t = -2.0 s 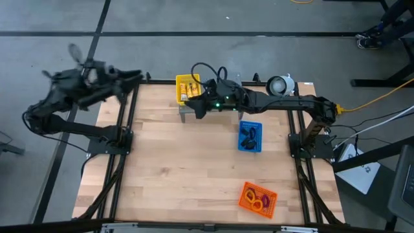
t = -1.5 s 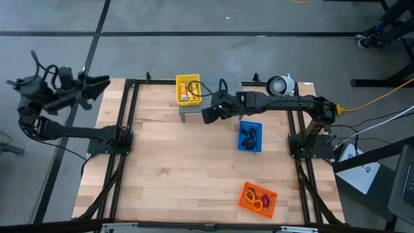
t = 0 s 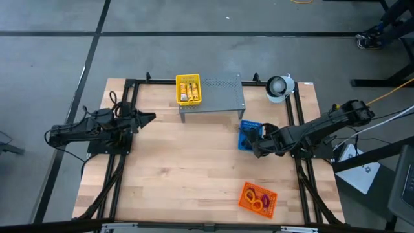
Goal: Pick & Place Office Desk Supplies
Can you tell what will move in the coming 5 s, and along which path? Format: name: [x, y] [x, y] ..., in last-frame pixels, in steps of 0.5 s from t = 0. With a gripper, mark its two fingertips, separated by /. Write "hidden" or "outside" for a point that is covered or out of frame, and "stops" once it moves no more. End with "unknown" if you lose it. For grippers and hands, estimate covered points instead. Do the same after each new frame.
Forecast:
blue basket with black items: [250, 136] [249, 135] [248, 135] [248, 135] [247, 135] [238, 135] [241, 121] [249, 89] [234, 80] [223, 83] [217, 80]
robot's right gripper: [254, 143]/[261, 146] [253, 142]/[261, 144] [260, 138]/[268, 140] [256, 141]/[263, 143] [257, 141]/[258, 141] [246, 140]/[246, 140] [255, 125]/[255, 125] [260, 93]/[261, 93] [244, 83]/[244, 83] [235, 84]/[235, 84] [229, 82]/[229, 82]

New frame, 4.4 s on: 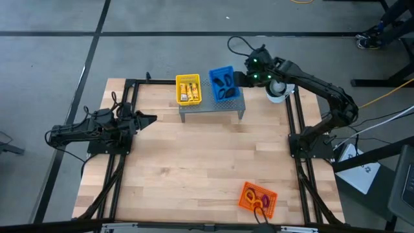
blue basket with black items: [224, 84] [219, 79] [213, 83] [213, 83] [213, 85] [213, 86] stops
robot's left gripper: [158, 117]/[158, 119] [158, 117]/[158, 119] [158, 117]/[158, 119] [158, 117]/[158, 119] [158, 118]/[158, 120] [158, 118]/[158, 120] [158, 118]/[158, 120] [158, 118]/[158, 120] [158, 118]/[158, 121] [159, 123]/[158, 126] [163, 130]/[163, 134]
robot's right gripper: [235, 84]/[235, 84] [229, 80]/[230, 81] [224, 85]/[224, 85] [224, 85]/[224, 85] [223, 87]/[223, 87] [224, 88]/[224, 88] [224, 89]/[224, 89] [223, 86]/[227, 88] [222, 71]/[227, 73] [228, 95]/[233, 92] [241, 163]/[246, 158]

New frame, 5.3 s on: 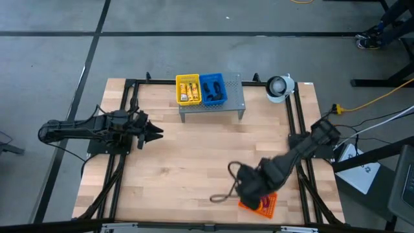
orange basket with colored rings: [258, 200] [258, 200] [258, 200] [258, 200] [258, 200] [249, 196] [234, 190] [224, 147] [216, 95] [224, 75] [243, 77]
robot's right gripper: [253, 191]/[257, 184] [258, 195]/[261, 188] [258, 187]/[261, 181] [259, 190]/[261, 184] [261, 190]/[263, 184] [258, 190]/[259, 190] [245, 185]/[246, 185] [210, 142]/[210, 142] [210, 90]/[210, 90] [239, 76]/[240, 76] [252, 77]/[253, 77]

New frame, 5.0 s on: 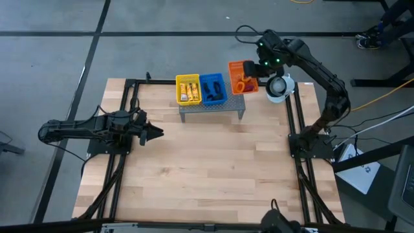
orange basket with colored rings: [243, 77] [236, 82] stops
robot's right gripper: [252, 77]/[253, 77] [246, 82]/[246, 82] [243, 82]/[244, 82] [245, 83]/[246, 83] [244, 83]/[245, 83] [245, 86]/[246, 86] [245, 84]/[246, 84] [246, 84]/[247, 84] [244, 83]/[244, 83] [244, 83]/[246, 83] [239, 82]/[245, 83]

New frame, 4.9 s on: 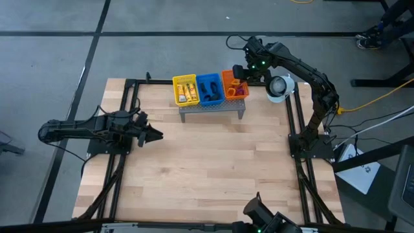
robot's left gripper: [164, 134]/[164, 137] [164, 134]/[164, 137] [164, 133]/[164, 136] [154, 114]/[152, 119] [124, 89]/[122, 94] [118, 101]/[114, 108] [140, 111]/[137, 118] [159, 123]/[157, 128] [164, 125]/[163, 130] [167, 125]/[168, 129] [168, 133]/[169, 136]
robot's right gripper: [240, 83]/[245, 83] [238, 82]/[244, 83] [241, 81]/[246, 82] [250, 62]/[255, 61] [266, 89]/[265, 86] [289, 109]/[284, 100] [293, 131]/[288, 123] [283, 137]/[279, 130] [267, 147]/[265, 141] [263, 146]/[261, 140] [263, 147]/[261, 141]

